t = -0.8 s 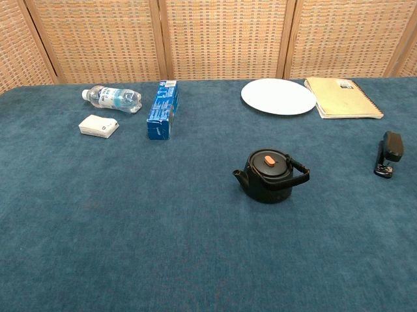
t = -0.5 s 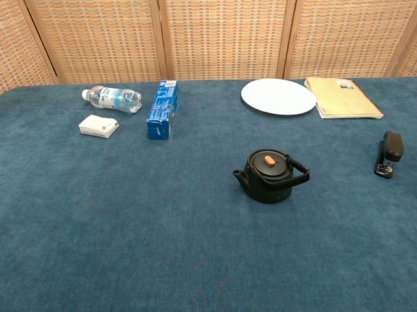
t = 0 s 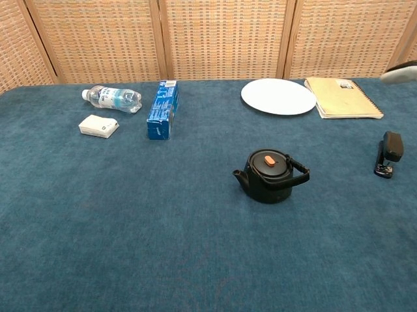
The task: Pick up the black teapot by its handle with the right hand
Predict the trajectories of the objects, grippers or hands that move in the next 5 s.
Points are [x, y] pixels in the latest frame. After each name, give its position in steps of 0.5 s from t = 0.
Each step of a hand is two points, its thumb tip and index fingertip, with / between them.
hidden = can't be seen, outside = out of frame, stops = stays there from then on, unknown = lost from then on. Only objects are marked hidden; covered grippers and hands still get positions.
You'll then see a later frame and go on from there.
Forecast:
right robot hand: [416, 159]/[381, 79] [334, 183]/[281, 117] [309, 201]/[265, 145] [288, 217]/[253, 169] [289, 221]/[258, 179] [293, 216]/[264, 179] [297, 213]/[272, 178] [302, 222]/[280, 191] [302, 227]/[293, 199] [295, 222]/[305, 192] [291, 218]/[306, 180]

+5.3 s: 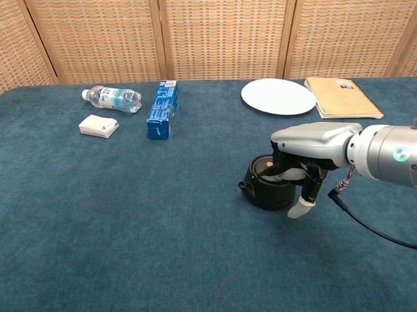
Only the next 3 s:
black teapot: [271, 182] [275, 186] [272, 183] [273, 179] [283, 180] [282, 176] [279, 168]
right robot hand: [289, 216]/[306, 174] [280, 202]/[299, 161] [274, 193]/[293, 151] [261, 183]/[288, 141] [251, 180]/[287, 138] [250, 161]/[287, 136] [248, 144]/[286, 130]

